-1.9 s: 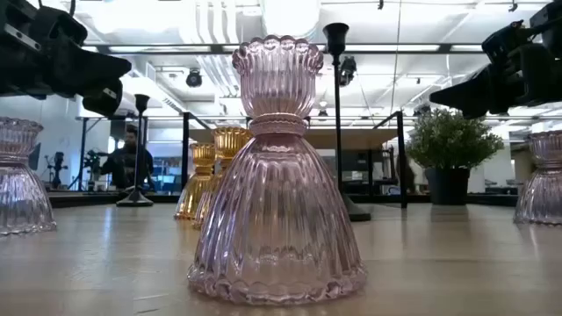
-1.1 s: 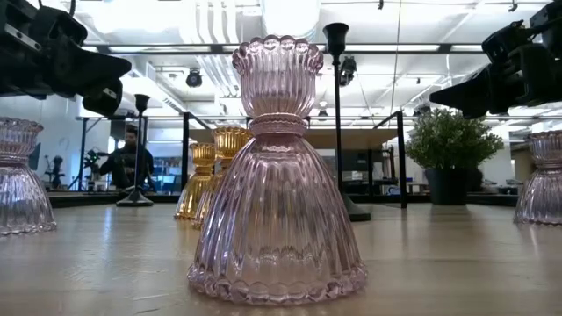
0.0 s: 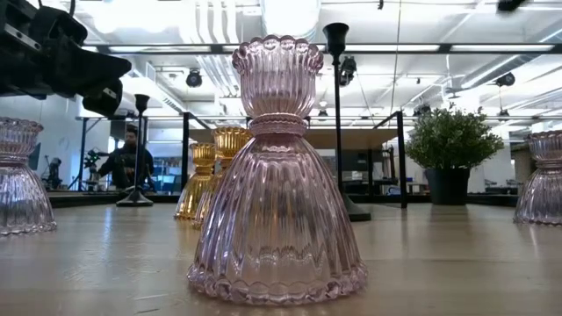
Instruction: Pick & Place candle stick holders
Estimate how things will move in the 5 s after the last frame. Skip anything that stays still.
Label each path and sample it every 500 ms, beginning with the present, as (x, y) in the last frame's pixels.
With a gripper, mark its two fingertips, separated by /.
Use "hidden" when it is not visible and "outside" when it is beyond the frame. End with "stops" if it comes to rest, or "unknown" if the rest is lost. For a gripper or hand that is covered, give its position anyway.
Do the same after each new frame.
black metal candlestick holder: (340, 123) (340, 123) (340, 123) (340, 123) (340, 123) (340, 123) (340, 123) (338, 99) (337, 70) (334, 39) (306, 53)
robot's left gripper: (124, 64)/(122, 63) (124, 64)/(122, 62) (124, 64)/(122, 62) (128, 68)/(127, 67) (132, 71)/(130, 69) (133, 70)/(132, 68) (133, 70)/(132, 68) (134, 74)/(132, 73) (133, 79)/(132, 77) stops
robot's right gripper: outside outside outside outside (391, 31)/(391, 31) (390, 89)/(390, 89) (375, 91)/(376, 99) (324, 110)/(329, 118) (313, 65)/(313, 65) outside (294, 21)/(294, 21)

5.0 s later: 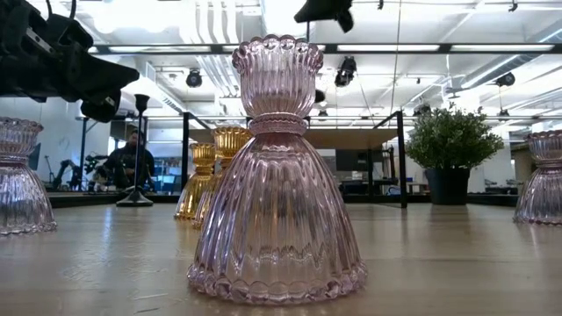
robot's right gripper: (294, 21)/(294, 21) (278, 50)/(278, 50) (280, 59)/(280, 59) (276, 57)/(276, 57) (275, 55)/(275, 55) (270, 58)/(270, 58) (261, 65)/(261, 65) (261, 70)/(261, 70) (263, 76)/(263, 76) (265, 79)/(268, 83) (291, 71)/(296, 78)

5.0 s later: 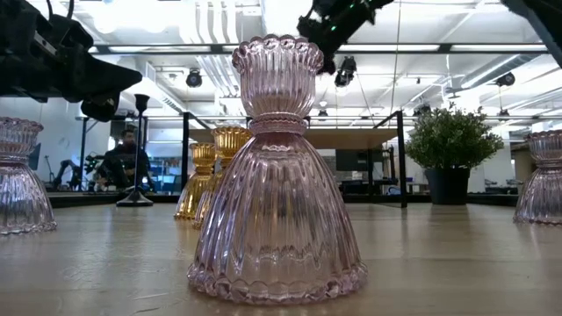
black metal candlestick holder: (136, 151) (136, 151) (136, 151) (136, 151) (136, 151) (136, 151) (136, 151) (136, 151) (135, 143) (132, 93) (153, 28)
robot's left gripper: (137, 82)/(136, 81) (141, 64)/(140, 63) (132, 79)/(132, 78) (120, 93)/(122, 93) (110, 105)/(122, 103) (114, 107)/(130, 107) (123, 116)/(139, 115) (131, 122)/(146, 122) (149, 113)/(153, 113) (148, 50)/(150, 49) outside
robot's right gripper: (291, 71)/(296, 78) (316, 29)/(316, 38) (341, 38)/(342, 44) (350, 45)/(350, 49) (336, 34)/(337, 39) (331, 29)/(332, 33) (331, 29)/(332, 33) (330, 30)/(331, 33) (329, 27)/(330, 31) (329, 26)/(330, 30) outside/(331, 3)

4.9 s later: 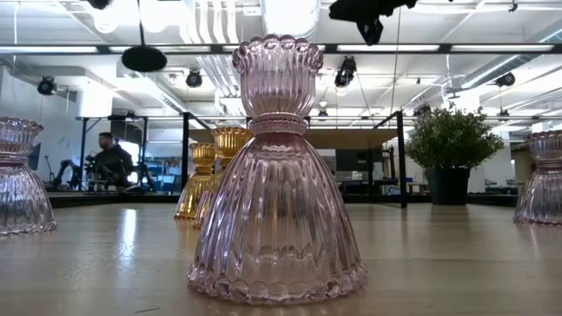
black metal candlestick holder: (142, 28) (196, 27) (249, 27) (285, 26) (291, 24) (293, 22) (302, 25) (319, 34) (332, 47) (321, 65) (309, 76)
robot's right gripper: (330, 9)/(330, 13) outside outside outside outside outside outside outside (321, 21)/(321, 21) (309, 49)/(309, 49) (299, 63)/(299, 63)

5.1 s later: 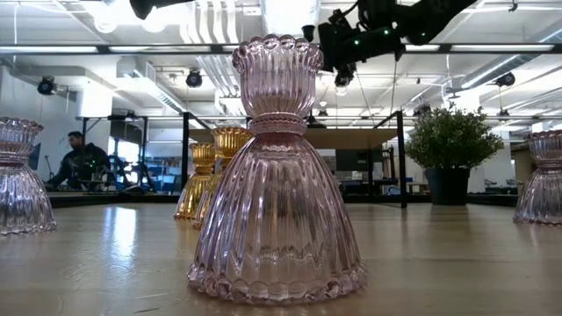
robot's right gripper: (300, 64)/(300, 64) (299, 72)/(299, 72) (301, 74)/(301, 74) (301, 74)/(301, 74) (301, 74)/(301, 74) (301, 73)/(301, 74) (300, 73)/(301, 74) (299, 72)/(303, 76) (306, 71)/(311, 76) (337, 55)/(341, 60) (360, 48)/(363, 53)

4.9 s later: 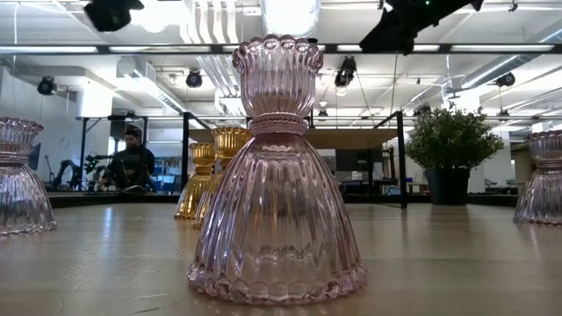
black metal candlestick holder: hidden hidden hidden hidden hidden hidden hidden (4, 51) (9, 49) (44, 26) (235, 37)
robot's right gripper: (359, 47)/(361, 52) (362, 62)/(365, 66) (359, 58)/(361, 63) (357, 55)/(360, 59) (359, 58)/(362, 62) (359, 58)/(362, 62) (359, 57)/(361, 61) (358, 56)/(361, 60) (358, 57)/(360, 59) (358, 56)/(360, 59) (363, 47)/(364, 49)

